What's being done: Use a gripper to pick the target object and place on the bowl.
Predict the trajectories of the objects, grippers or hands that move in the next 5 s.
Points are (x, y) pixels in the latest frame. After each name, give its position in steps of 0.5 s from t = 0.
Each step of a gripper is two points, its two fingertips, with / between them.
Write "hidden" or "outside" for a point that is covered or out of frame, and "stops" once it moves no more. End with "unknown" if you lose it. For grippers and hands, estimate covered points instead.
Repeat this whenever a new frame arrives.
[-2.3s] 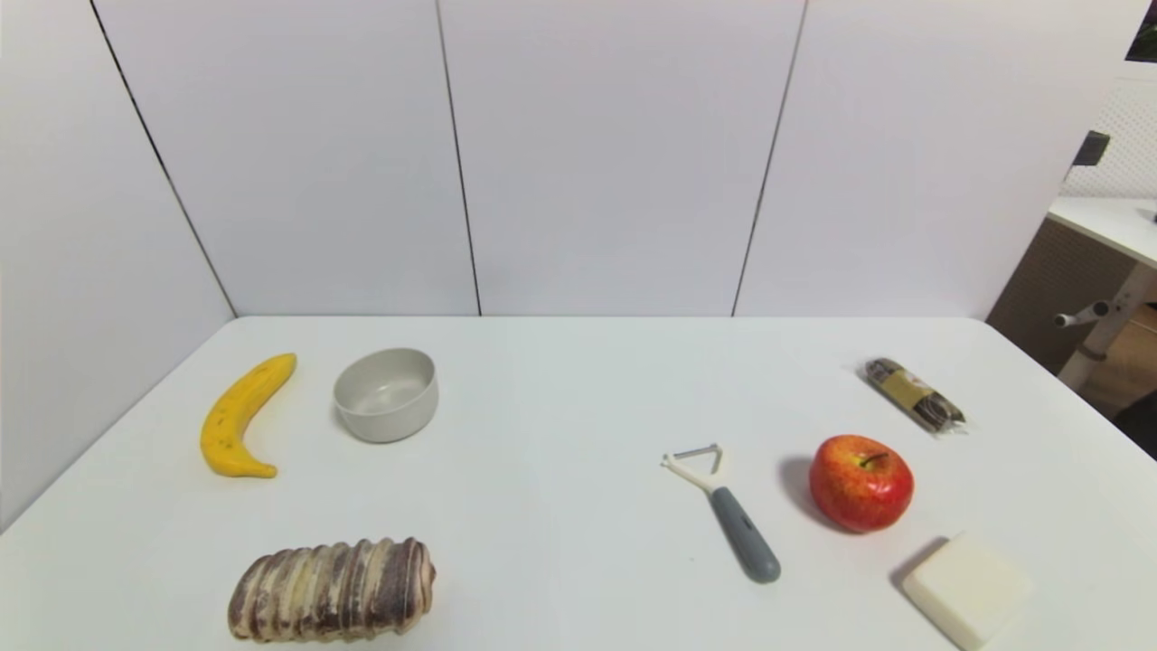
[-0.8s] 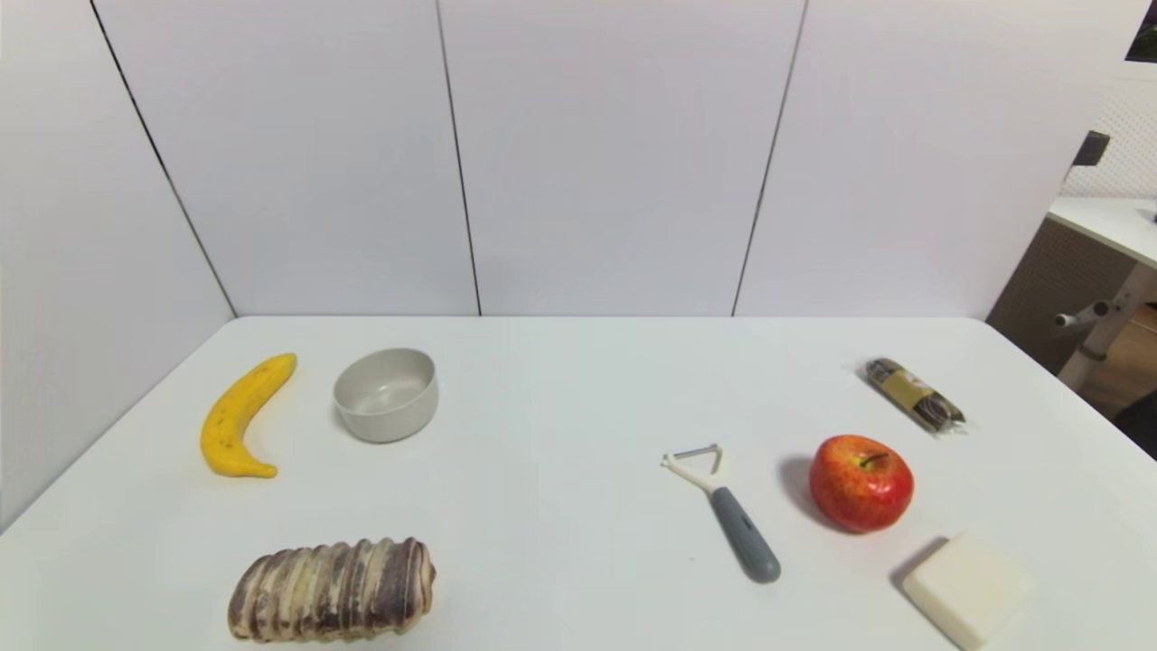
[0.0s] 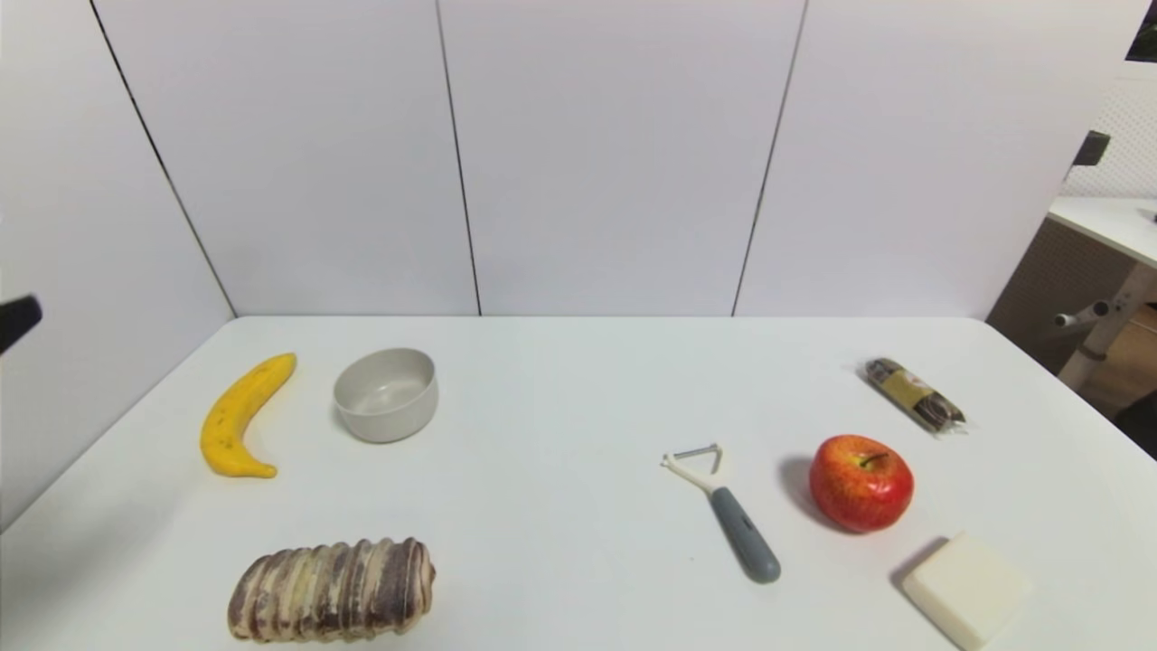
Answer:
yellow banana: (237, 416) (237, 416) (237, 416) (237, 416) (237, 416) (237, 415) (239, 398) (223, 338) (283, 327) (341, 323) (367, 337)
robot's left gripper: outside/(20, 303) (102, 233)/(219, 233) (152, 361)/(251, 359) (176, 401)/(265, 394) (192, 409)/(277, 401) (216, 406)/(257, 401) (220, 388)/(246, 385) (208, 327)/(237, 325) (289, 280)/(316, 278) (332, 308)/(356, 307) (355, 320)/(379, 320)

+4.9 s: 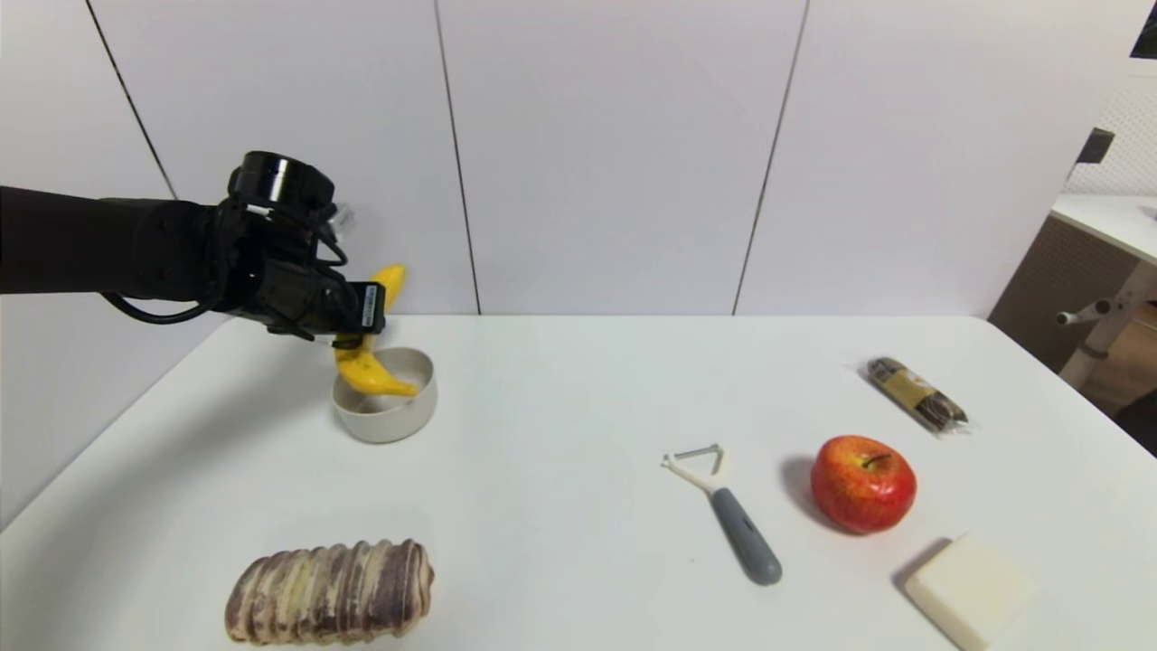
yellow banana: (367, 336) (369, 340) (372, 348) (371, 353) (372, 363) stops
robot's left gripper: (355, 320)/(378, 320) (361, 322)/(384, 322) (360, 330)/(383, 330) (355, 335)/(388, 335) (343, 327)/(404, 327) (310, 245)/(388, 252) (150, 118)/(269, 134) outside/(131, 329) outside/(106, 642) (20, 635)/outside outside

